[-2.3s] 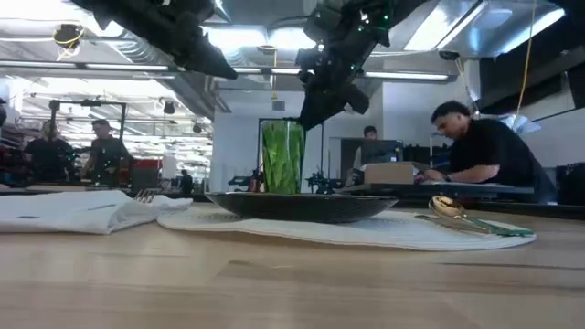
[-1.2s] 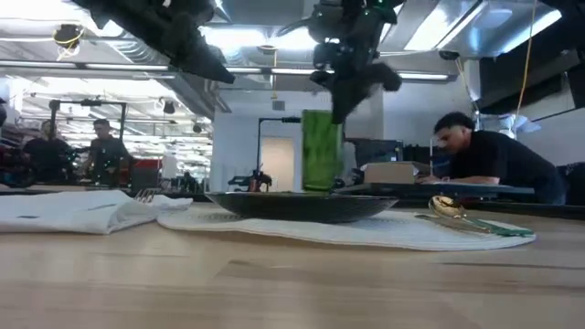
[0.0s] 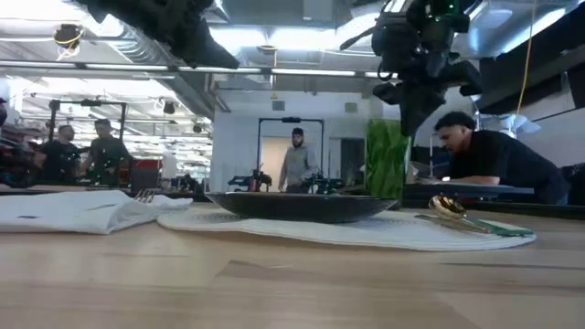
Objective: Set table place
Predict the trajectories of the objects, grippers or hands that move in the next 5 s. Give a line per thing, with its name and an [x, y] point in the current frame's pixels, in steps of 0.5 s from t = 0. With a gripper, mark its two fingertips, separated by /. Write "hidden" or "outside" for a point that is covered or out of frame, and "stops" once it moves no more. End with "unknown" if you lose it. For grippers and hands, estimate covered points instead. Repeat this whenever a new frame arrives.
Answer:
green drinking glass: [388, 164] [405, 164] [406, 164] stops
left gripper: [239, 65]/[235, 67] [239, 65]/[236, 67] [239, 65]/[236, 67] [239, 65]/[236, 67] [239, 66]/[235, 68] [233, 64]/[229, 65] [226, 61]/[222, 61] [225, 61]/[221, 62] [212, 67]/[207, 68] [164, 103]/[165, 101] [125, 149]/[129, 147]
right gripper: [403, 135]/[409, 137] [420, 132]/[426, 133] [420, 133]/[426, 133] [425, 133]/[432, 133] [423, 133]/[433, 133] [421, 132]/[433, 133] [418, 131]/[432, 133] [420, 132]/[434, 133] [407, 96]/[419, 94] outside outside

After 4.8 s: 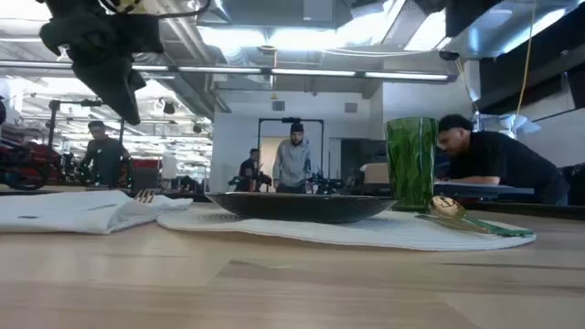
gold fork: [142, 199] [142, 199] [142, 200] [143, 200] [146, 200] [151, 200] stops
left gripper: [135, 124]/[139, 122] [109, 186]/[115, 185] [118, 197]/[124, 194] [124, 204]/[131, 201] [133, 204]/[139, 201] [140, 202]/[146, 200] [142, 202]/[147, 199] [145, 202]/[149, 199] [146, 201]/[151, 198] [117, 192]/[131, 186] [87, 193]/[103, 187]

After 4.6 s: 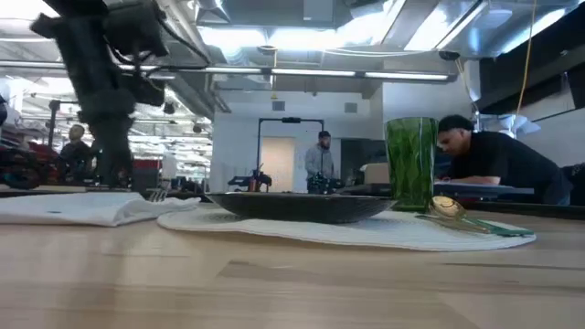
left gripper: [110, 189]/[126, 183] [81, 194]/[97, 189] [52, 199]/[67, 195] [31, 202]/[45, 198] [37, 195]/[52, 191] [55, 178]/[68, 174] [102, 82]/[120, 60] [100, 66]/[122, 38] [96, 75]/[113, 43] [98, 97]/[113, 68] [101, 117]/[131, 92]

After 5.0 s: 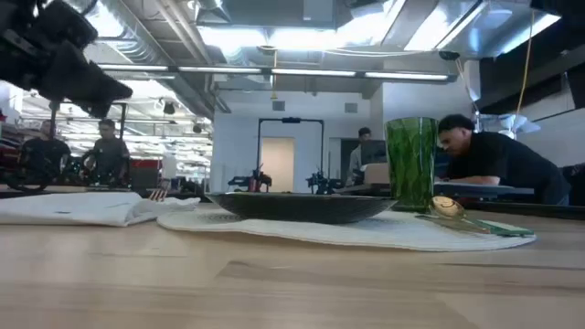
left gripper: [101, 117]/[131, 92] [122, 112]/[142, 94] [143, 106]/[153, 95] [165, 101]/[164, 97] [166, 104]/[165, 101] [166, 104]/[165, 101] [163, 86]/[161, 82] [162, 79]/[160, 76] [162, 85]/[160, 82] stops
right gripper: outside outside outside [462, 74]/[463, 78] [448, 93]/[449, 98] [448, 93]/[449, 98] [446, 98]/[447, 102] stops

